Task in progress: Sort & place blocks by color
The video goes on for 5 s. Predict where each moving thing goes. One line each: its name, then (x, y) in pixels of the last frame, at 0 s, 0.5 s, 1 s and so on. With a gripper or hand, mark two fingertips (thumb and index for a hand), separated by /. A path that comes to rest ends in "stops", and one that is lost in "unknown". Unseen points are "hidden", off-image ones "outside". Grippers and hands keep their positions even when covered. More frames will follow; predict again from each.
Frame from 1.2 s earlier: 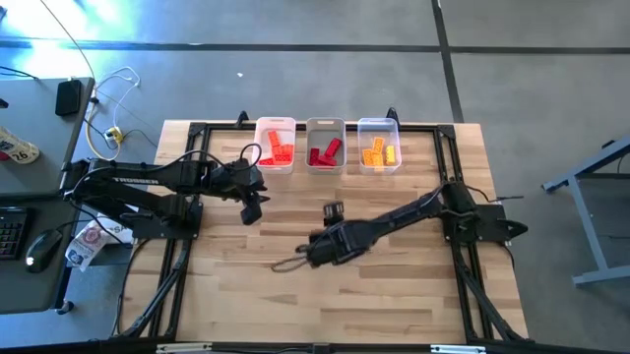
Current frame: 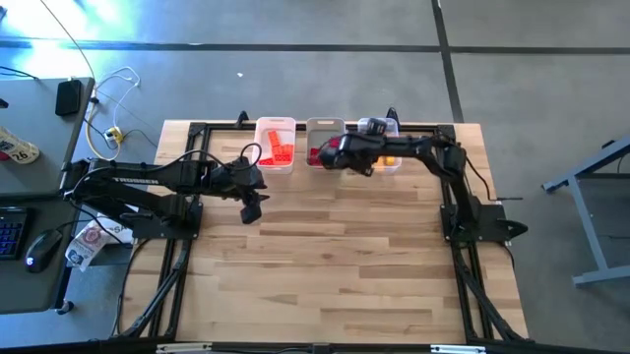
robot's right gripper: (378, 144)/(380, 137) (385, 146)/(388, 139) (378, 150)/(384, 138) (381, 152)/(387, 139) (352, 150)/(359, 138) (359, 160)/(366, 147) (377, 175)/(384, 162) (388, 183)/(394, 170) (397, 182)/(403, 170) stops

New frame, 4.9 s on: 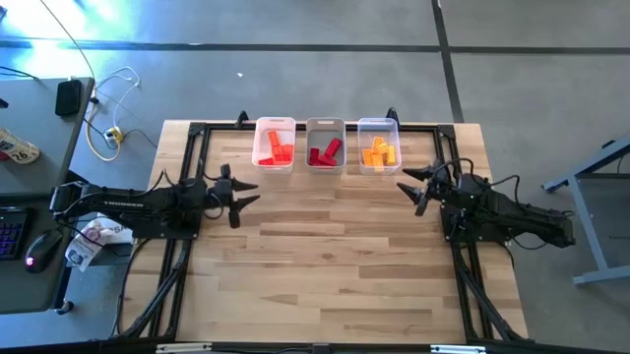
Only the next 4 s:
human hand: outside outside outside outside outside outside (4, 261)/(21, 257) (19, 252)/(36, 241) (19, 253)/(36, 242)

